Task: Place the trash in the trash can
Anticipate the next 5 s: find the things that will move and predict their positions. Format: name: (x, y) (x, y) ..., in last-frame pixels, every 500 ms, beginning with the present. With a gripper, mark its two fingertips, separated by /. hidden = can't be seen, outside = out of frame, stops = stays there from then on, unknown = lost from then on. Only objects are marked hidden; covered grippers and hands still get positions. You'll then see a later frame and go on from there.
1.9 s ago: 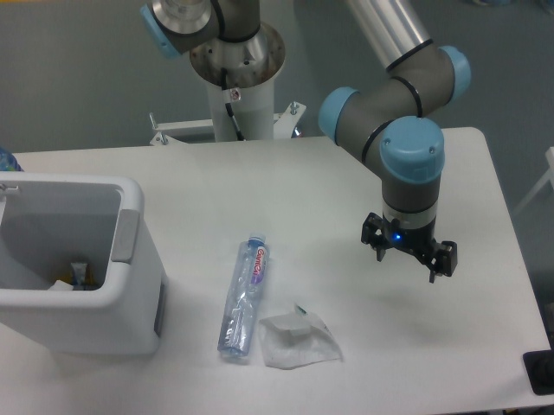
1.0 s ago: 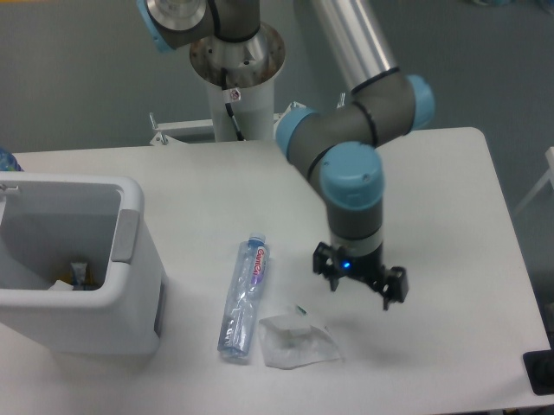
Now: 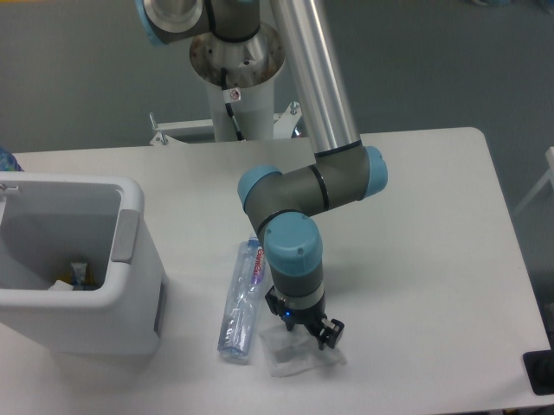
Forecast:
crumpled white plastic wrapper: (300, 349) (301, 352) (306, 357) (300, 357) (256, 341) (173, 299) (96, 278) (70, 271) (81, 267) stops
gripper: (323, 345)/(297, 330) (306, 338)/(306, 338) (308, 339)/(308, 339) (308, 337)/(308, 337) (257, 316)/(257, 316) (179, 262)/(179, 262) (99, 246)/(78, 229) (100, 250)/(49, 204) (183, 264)/(126, 226) (258, 316)/(198, 298) (273, 342)/(220, 332)

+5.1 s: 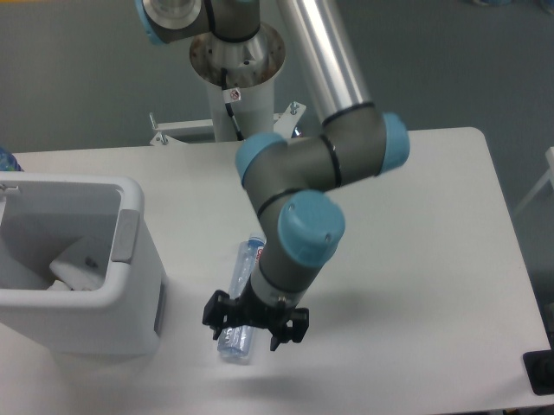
clear plastic bottle: (244, 299) (244, 299) (244, 299) (244, 300) (244, 306) (236, 315) (202, 295) (141, 271) (57, 250) (84, 252) (99, 248)
gripper: (273, 346)/(220, 336) (270, 354)/(221, 342) (263, 354)/(217, 342) (243, 349)/(234, 347) (237, 360)/(237, 360) (239, 369)/(239, 369) (207, 343)/(207, 343) (135, 275)/(134, 275) (6, 275)/(2, 271) (30, 304)/outside (89, 311)/(32, 246)

